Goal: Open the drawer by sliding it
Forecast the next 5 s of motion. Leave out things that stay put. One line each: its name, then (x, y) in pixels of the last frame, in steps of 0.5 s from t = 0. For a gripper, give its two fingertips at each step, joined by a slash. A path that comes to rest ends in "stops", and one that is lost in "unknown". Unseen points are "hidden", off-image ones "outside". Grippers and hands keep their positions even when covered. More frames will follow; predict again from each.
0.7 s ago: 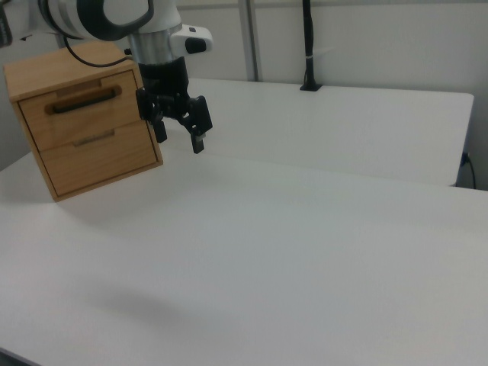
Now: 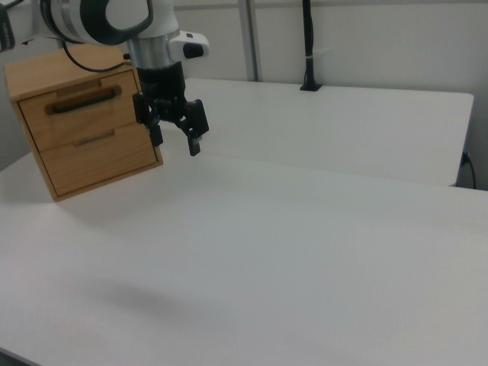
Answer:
gripper: (196, 153)/(162, 145) (196, 153)/(161, 145) (195, 153)/(161, 145) (192, 151)/(158, 142) (166, 151)/(141, 131) (138, 125)/(124, 100) (114, 122)/(106, 99) (96, 119)/(89, 97) (94, 115)/(86, 94) (88, 109)/(87, 104) (89, 109)/(87, 104)

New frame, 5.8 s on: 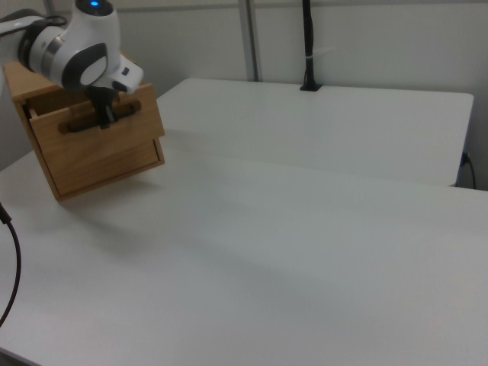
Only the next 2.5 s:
wooden drawer with black handle: (95, 122) (99, 127) (103, 131) (106, 135) stops
gripper: (106, 127)/(104, 123) (119, 137)/(117, 133) (126, 144)/(121, 136) (140, 141)/(121, 115) (181, 144)/(152, 130) (190, 149)/(158, 139)

